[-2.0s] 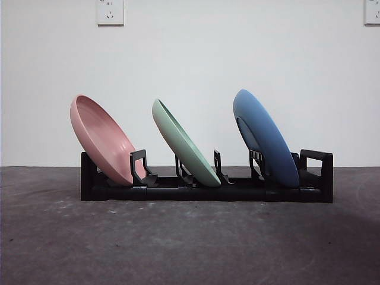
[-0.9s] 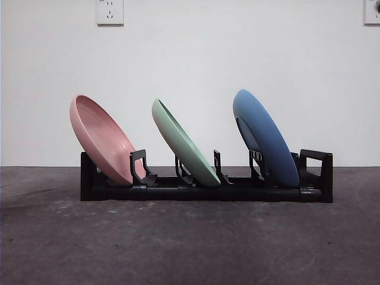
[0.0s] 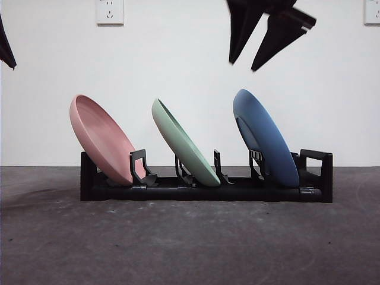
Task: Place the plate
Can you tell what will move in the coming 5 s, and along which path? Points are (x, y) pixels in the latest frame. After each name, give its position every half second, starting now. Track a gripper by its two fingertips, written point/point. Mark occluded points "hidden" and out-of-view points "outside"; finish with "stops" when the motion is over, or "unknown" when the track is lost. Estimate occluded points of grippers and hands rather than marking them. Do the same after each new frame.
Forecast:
blue plate: (265, 138) (265, 138) (265, 138) (265, 134) (277, 66) (254, 10) (223, 64) (197, 178) (187, 218) (187, 225) (188, 227)
right gripper: (232, 64)/(254, 71) (230, 89)/(252, 90) (232, 81)/(256, 79) (240, 101)/(247, 98) (240, 39)/(247, 36) (222, 1)/(229, 1) (203, 37)/(210, 31) (181, 183)/(188, 172) (168, 237)/(176, 224) (169, 256)/(177, 235) (174, 115)/(197, 106)

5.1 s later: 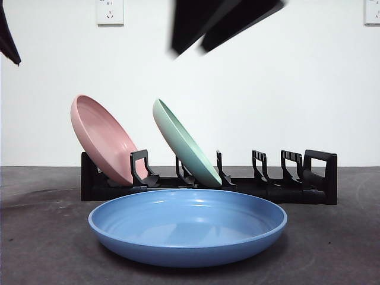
pink plate: (107, 141) (107, 141) (107, 141) (107, 141) (108, 140) (103, 114) (82, 85) (61, 74) (59, 57) (52, 68) (77, 110)
left gripper: (0, 71)/(19, 65) (23, 70)/(48, 64) (53, 72)/(81, 68) (63, 100)/(91, 102) (73, 104)/(83, 105) (68, 75)/(75, 77) (48, 43)/(54, 46) (29, 29)/(35, 33) (16, 11)/(20, 15) (0, 20)/(1, 24) (13, 73)/(17, 75)
right gripper: (176, 54)/(204, 50) (274, 36)/(301, 38) (327, 46)/(354, 48) (340, 50)/(366, 52) (341, 52)/(368, 54) (342, 53)/(369, 55) (343, 53)/(370, 56) (343, 53)/(370, 56) (343, 54)/(370, 56) (345, 56)/(372, 58) (346, 57)/(373, 59)

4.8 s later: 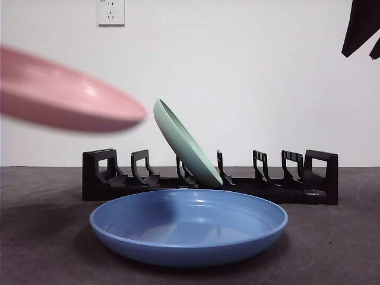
pink plate: (50, 88) (109, 138) (164, 187) (186, 212) (186, 215) stops
green plate: (186, 144) (186, 144) (186, 144) (186, 144) (186, 144) (186, 144) (186, 144) (186, 144) (186, 144) (185, 145) (178, 119)
left gripper: (0, 43)/(0, 46) (28, 109)/(38, 111) (67, 170)/(81, 171) (88, 204)/(110, 198) (63, 166)/(95, 153) (5, 78)/(34, 67) outside outside outside outside outside
right gripper: (346, 57)/(373, 59) (346, 57)/(373, 59) (346, 58)/(374, 60) (347, 58)/(375, 61) (347, 58)/(375, 61) (332, 59)/(359, 64) (265, 62)/(290, 74) (187, 61)/(212, 73) (149, 96)/(175, 103) (153, 114)/(164, 112) (147, 84)/(155, 81)

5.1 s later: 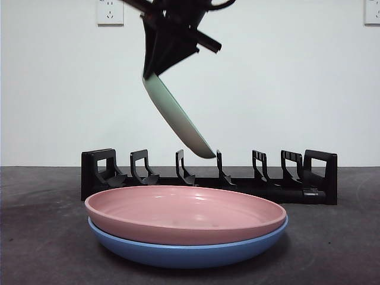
green plate: (178, 115) (180, 62) (179, 36) (185, 97) (186, 172) (179, 205) (179, 208) (188, 207) stops
right gripper: (146, 80)/(154, 77) (146, 27)/(154, 24) (142, 11)/(152, 10) (149, 78)/(163, 69) (169, 183)/(178, 170) (176, 232)/(185, 212) (184, 247)/(192, 215) (136, 95)/(153, 81) (312, 52)/(338, 43) (343, 51)/(347, 49) (343, 50)/(347, 49)

